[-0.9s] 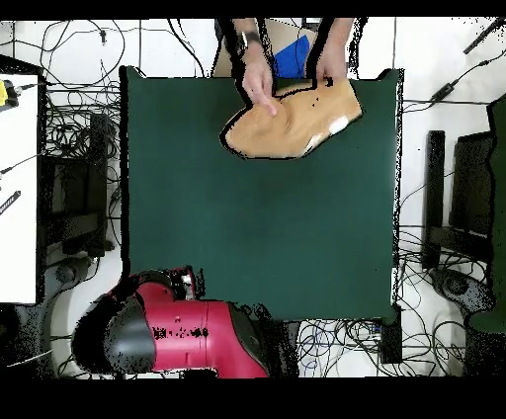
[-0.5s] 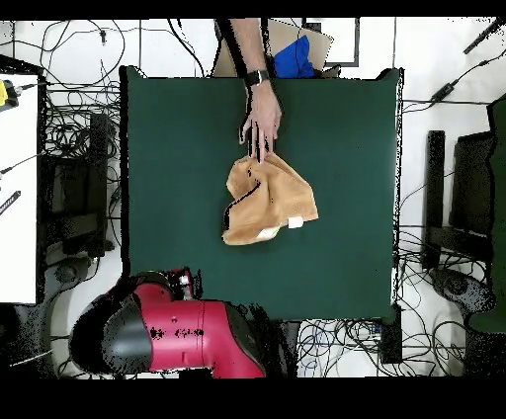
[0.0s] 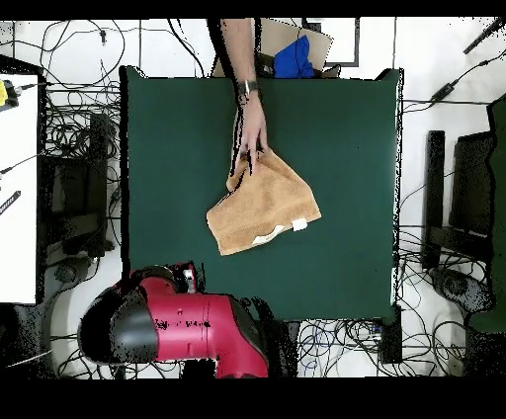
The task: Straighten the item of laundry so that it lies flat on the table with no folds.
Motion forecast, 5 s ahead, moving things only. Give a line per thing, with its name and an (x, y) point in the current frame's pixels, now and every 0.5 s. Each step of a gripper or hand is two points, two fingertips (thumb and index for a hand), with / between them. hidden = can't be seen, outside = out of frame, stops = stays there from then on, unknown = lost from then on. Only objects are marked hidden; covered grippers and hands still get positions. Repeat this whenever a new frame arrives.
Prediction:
tan towel: (263, 204) (257, 190) stops
hand on the left: (266, 153)/(254, 171) (268, 172)/(260, 178) outside outside outside outside outside outside outside outside outside
gripper: (169, 266)/(188, 263) (167, 256)/(186, 252) (168, 258)/(188, 254) (167, 271)/(187, 267) (164, 271)/(184, 267) (163, 266)/(184, 262) (159, 268)/(179, 264) (158, 266)/(179, 262) (173, 253)/(193, 251) (162, 260)/(183, 257) (157, 281)/(178, 277)

